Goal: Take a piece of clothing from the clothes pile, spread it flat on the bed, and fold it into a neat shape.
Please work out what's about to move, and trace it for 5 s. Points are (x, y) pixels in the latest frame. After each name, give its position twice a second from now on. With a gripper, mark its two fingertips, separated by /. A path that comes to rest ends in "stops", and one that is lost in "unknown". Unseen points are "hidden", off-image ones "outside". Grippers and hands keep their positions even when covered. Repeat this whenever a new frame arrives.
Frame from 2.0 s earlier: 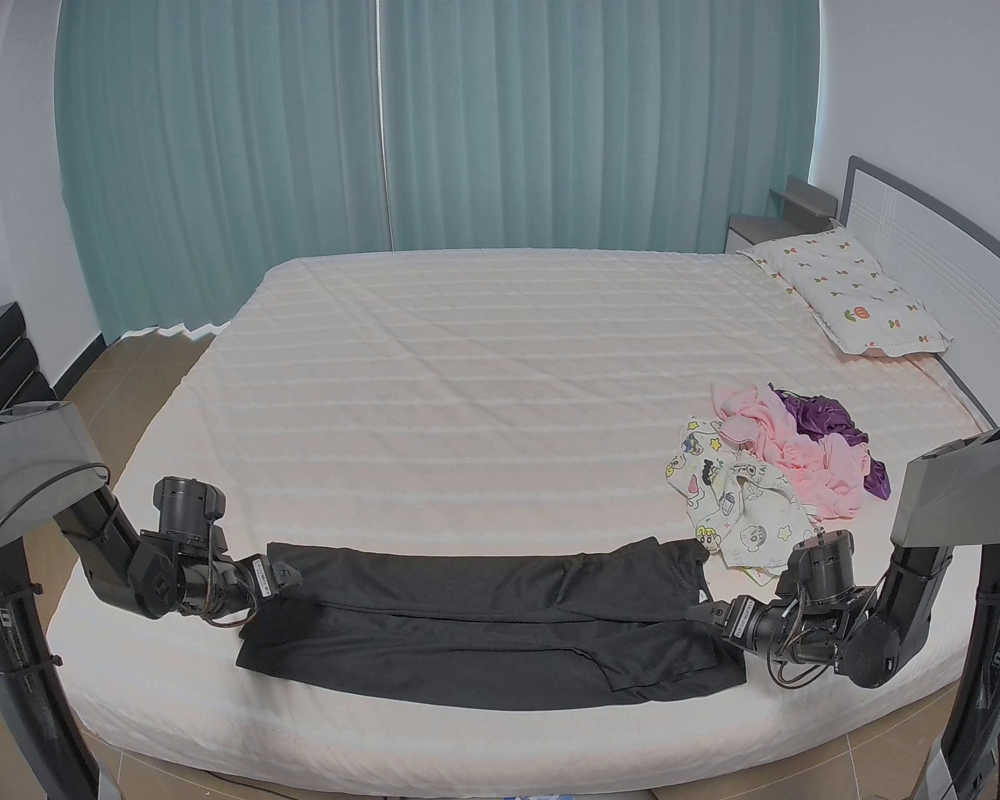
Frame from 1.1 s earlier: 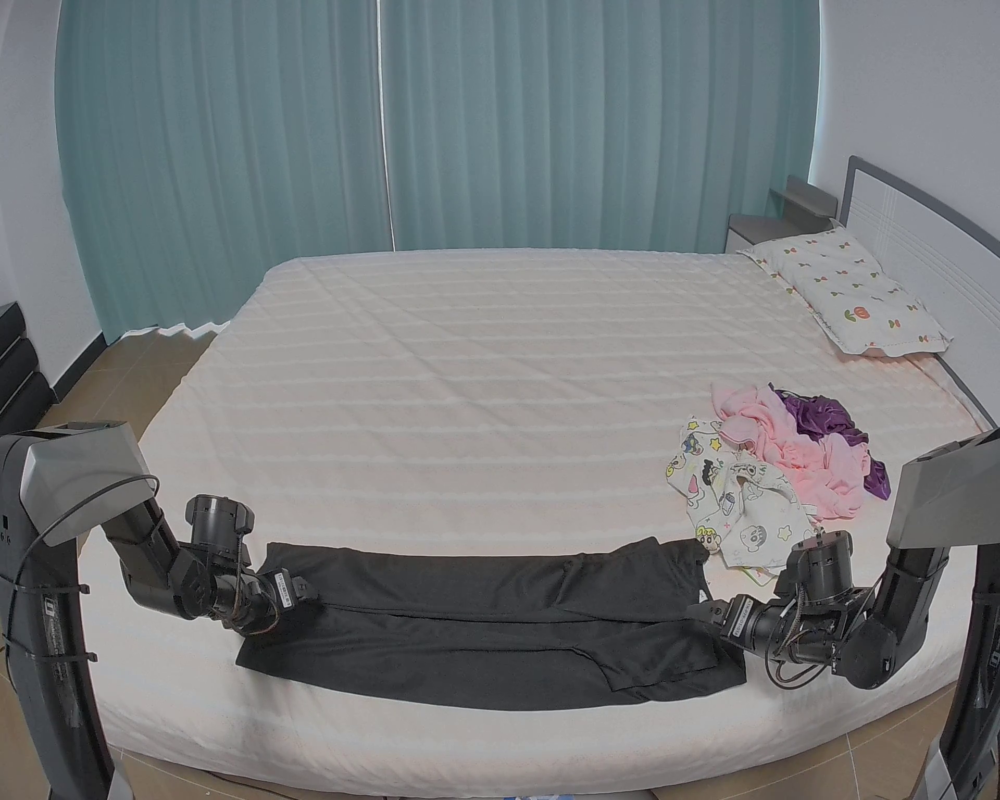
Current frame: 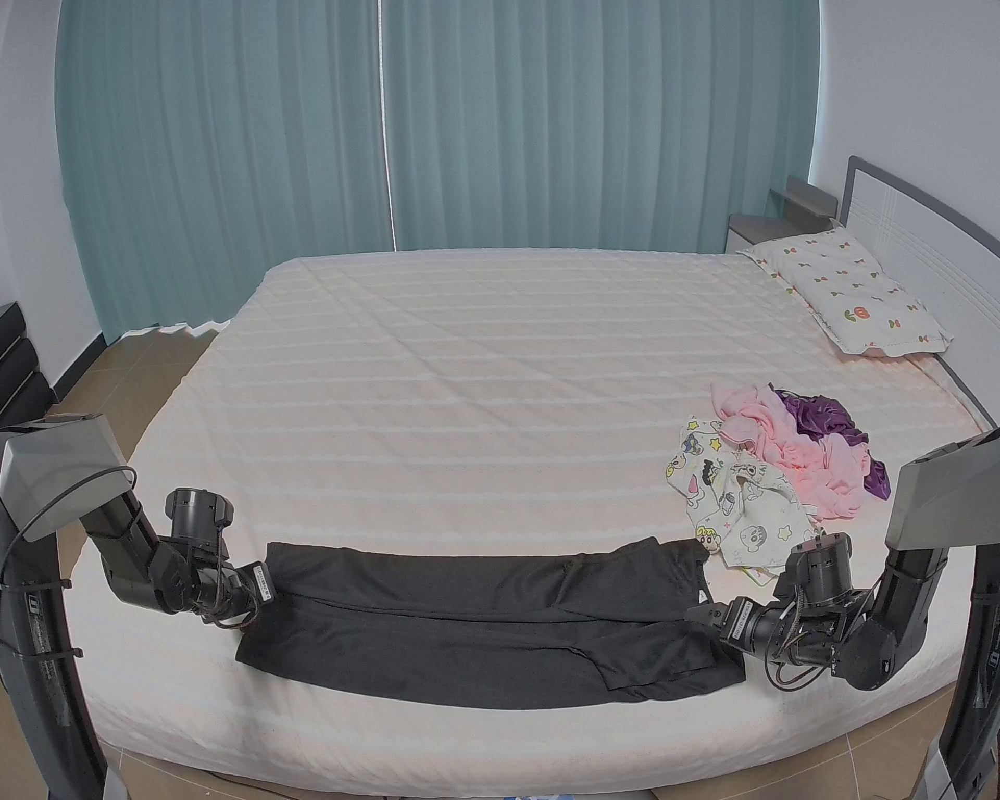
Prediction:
black trousers: (497, 625) (497, 625) (496, 625) (495, 625) (492, 625) (482, 625) (480, 609) (484, 597) (480, 594) (462, 593) (430, 595)
robot's left gripper: (252, 600)/(271, 593) (233, 586)/(289, 564) (251, 591)/(307, 575) (277, 597)/(281, 596) (246, 578)/(251, 577) (234, 578)/(238, 576) (235, 580)/(240, 578) (271, 563)/(276, 561) (310, 561)/(315, 559) (356, 541)/(361, 539) (428, 540)/(433, 538)

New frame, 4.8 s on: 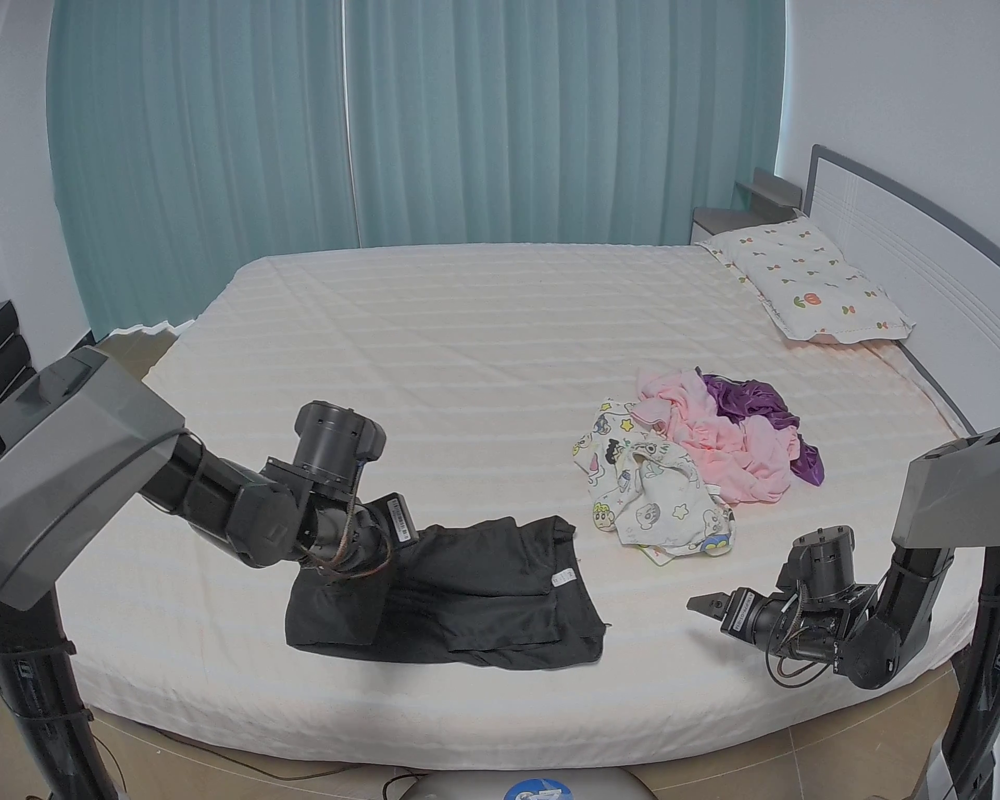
black trousers: (445, 594) (406, 597) (402, 604) (402, 604) (410, 606) (433, 609) (466, 610) (498, 613) (531, 616) (550, 617) (551, 616)
robot's left gripper: (401, 541)/(407, 539) (453, 552)/(459, 549) (421, 556)/(487, 516) (342, 570)/(396, 520) (298, 590)/(343, 534) (295, 597)/(337, 540) (285, 596)/(326, 538) (284, 601)/(323, 543) stops
robot's right gripper: (691, 599)/(742, 624) (686, 601)/(737, 626) (680, 603)/(732, 626) (654, 581)/(708, 604) (626, 573)/(682, 595) (608, 566)/(665, 588) (579, 547)/(638, 567) (566, 539)/(627, 551) (572, 541)/(630, 550) (616, 538)/(619, 538) (640, 529)/(643, 530)

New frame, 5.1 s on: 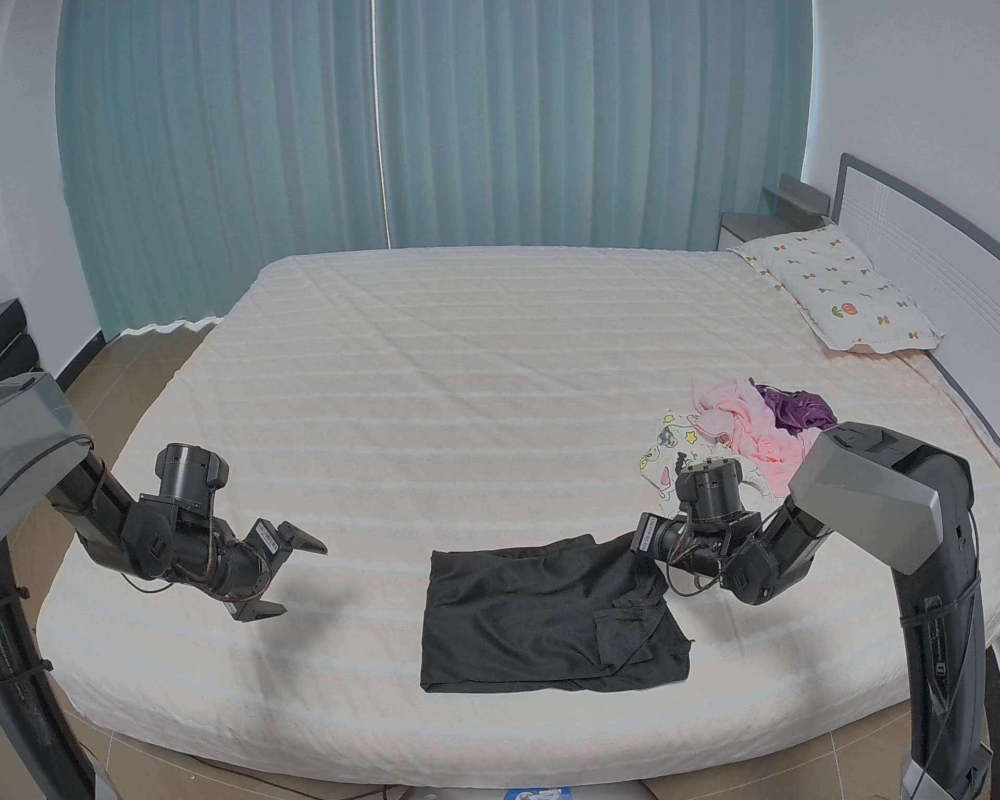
robot's right gripper: (646, 529)/(648, 530) (659, 534)/(664, 536) (633, 530)/(689, 552) (581, 580)/(644, 577) (627, 600)/(631, 599) (670, 636)/(673, 636) (666, 638)/(707, 632) (607, 623)/(670, 620) (655, 655)/(659, 654) (673, 670)/(678, 670) (647, 592)/(708, 595)

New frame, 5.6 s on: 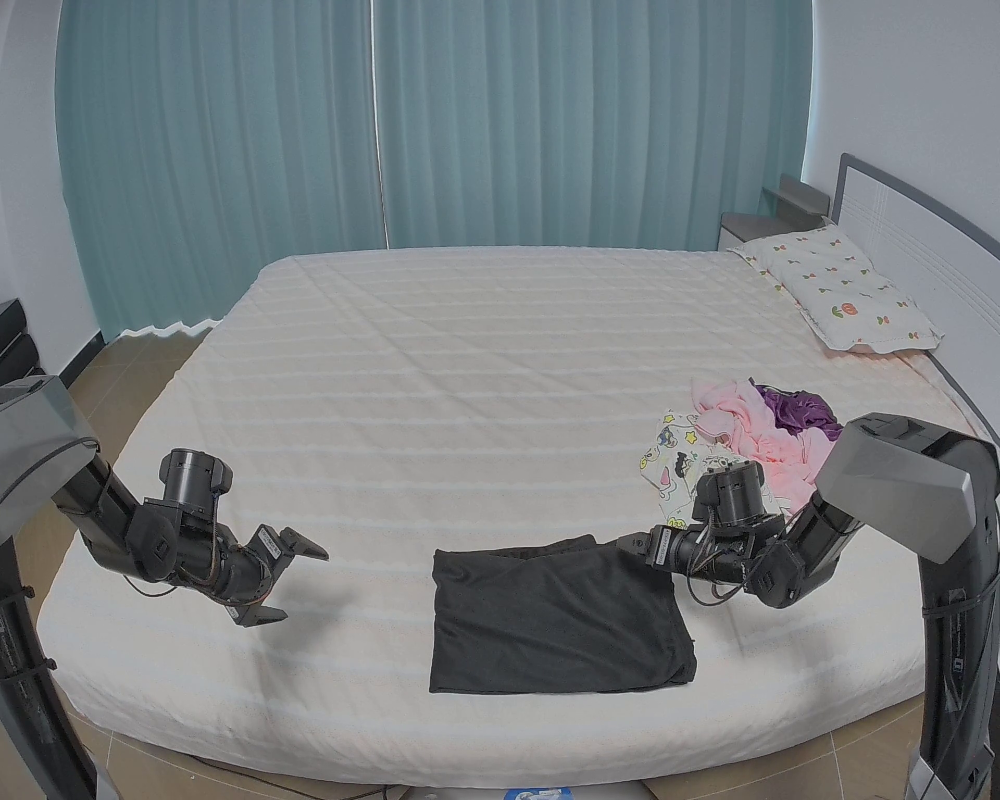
black trousers: (559, 617) (561, 617) (563, 616) (564, 616) (564, 616) (565, 616) (566, 617) (560, 616) (513, 617) (499, 623) (497, 627)
robot's left gripper: (287, 612)/(327, 556) (287, 613)/(327, 556) (287, 613)/(327, 556) (288, 612)/(327, 556) (288, 612)/(327, 555) (287, 612)/(327, 556) (288, 612)/(328, 555) (316, 616)/(361, 561) (333, 604)/(387, 560) (348, 594)/(409, 577) (376, 604)/(437, 594)
robot's right gripper: (623, 538)/(680, 551) (651, 537)/(654, 538) (656, 529)/(672, 538) (647, 572)/(703, 591) (654, 646)/(699, 652) (685, 664)/(688, 664) (663, 623)/(719, 640) (673, 597)/(725, 622) (674, 598)/(726, 622) (670, 601)/(723, 624) (668, 605)/(721, 628)

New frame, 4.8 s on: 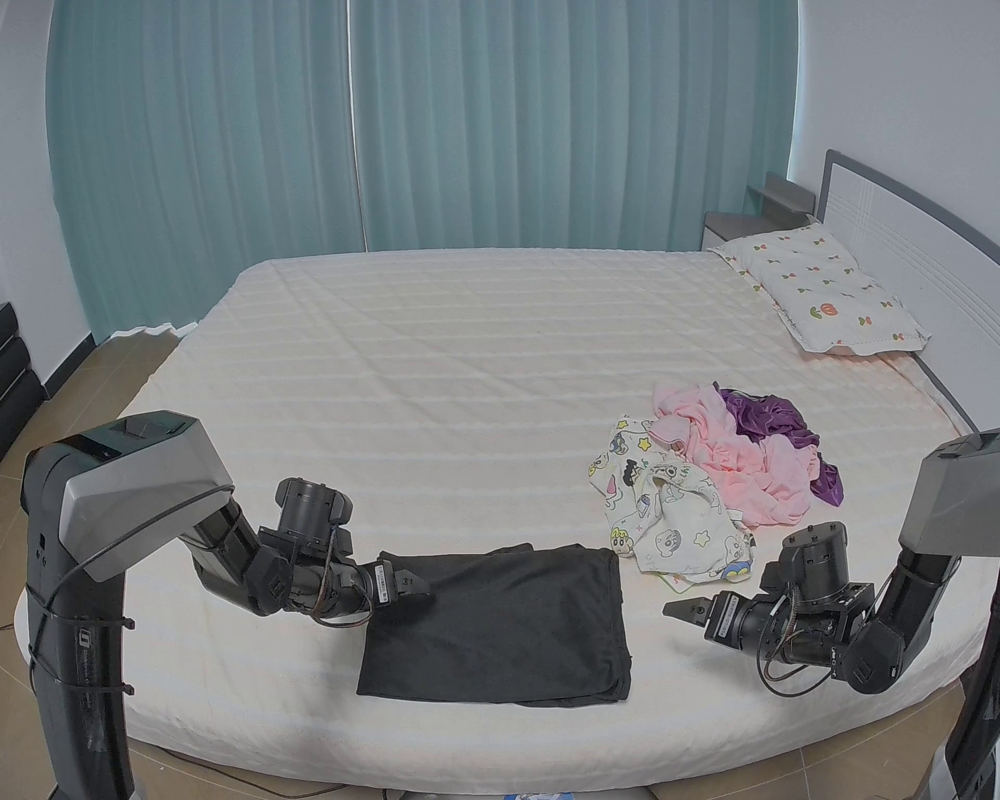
black trousers: (497, 627) (497, 627) (492, 627) (486, 630) (477, 634) (468, 639) (463, 644) (462, 629) stops
robot's left gripper: (365, 602)/(426, 589) (401, 606)/(422, 603) (396, 609)/(401, 608) (373, 602)/(379, 601) (363, 602)/(369, 601) (349, 603)/(354, 602) (347, 607)/(352, 606) (347, 609)/(352, 607) (341, 586)/(358, 578) (312, 601)/(359, 562) (294, 589)/(336, 544)
robot's right gripper: (668, 604)/(721, 627) (668, 605)/(721, 628) (669, 604)/(722, 628) (669, 601)/(721, 625) (667, 602)/(720, 626) (664, 604)/(718, 627) (658, 609)/(712, 631) (648, 614)/(703, 635) (624, 606)/(681, 625) (568, 607)/(629, 621) (555, 651)/(583, 648)

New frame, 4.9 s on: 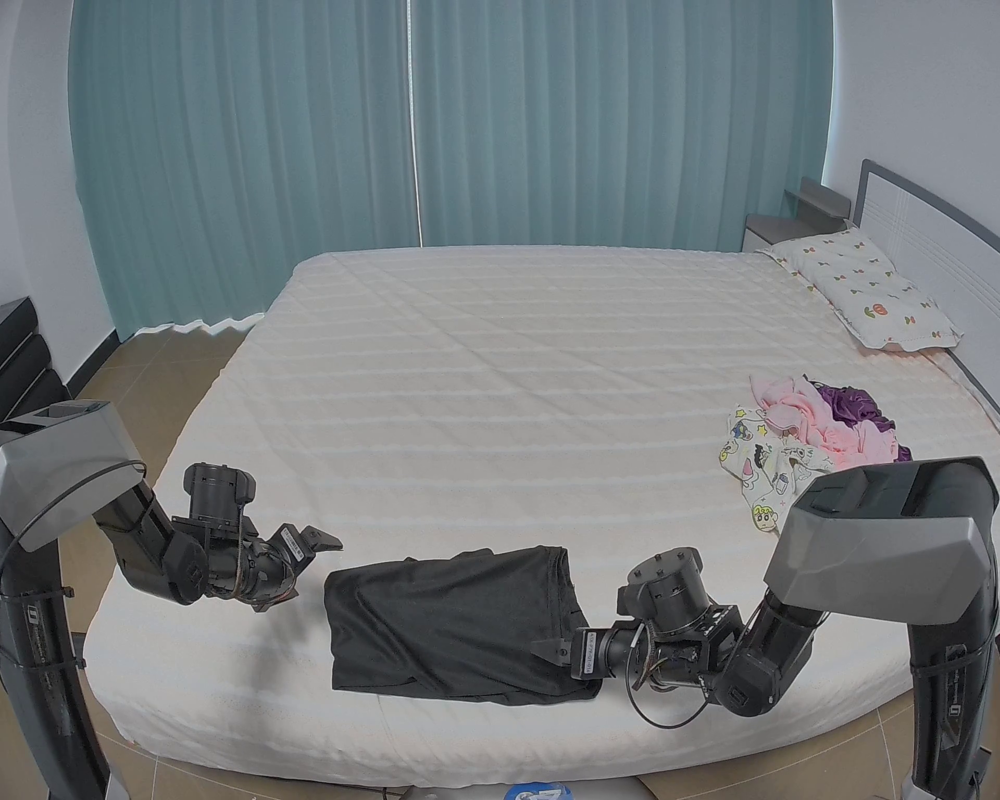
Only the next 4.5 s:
robot's left gripper: (295, 589)/(338, 544) (292, 591)/(334, 546) (291, 593)/(334, 547) (291, 594)/(334, 549) (291, 595)/(334, 549) (291, 595)/(334, 549) (291, 595)/(334, 549) (289, 589)/(331, 542) (254, 537)/(297, 485) (168, 492)/(211, 443)
robot's right gripper: (541, 644)/(593, 642) (585, 660)/(588, 659) (561, 632)/(627, 628) (532, 542)/(595, 554) (538, 549)/(579, 560) (563, 532)/(567, 534) (550, 521)/(589, 537) (586, 504)/(642, 530) (704, 454)/(761, 486) (853, 484)/(898, 503)

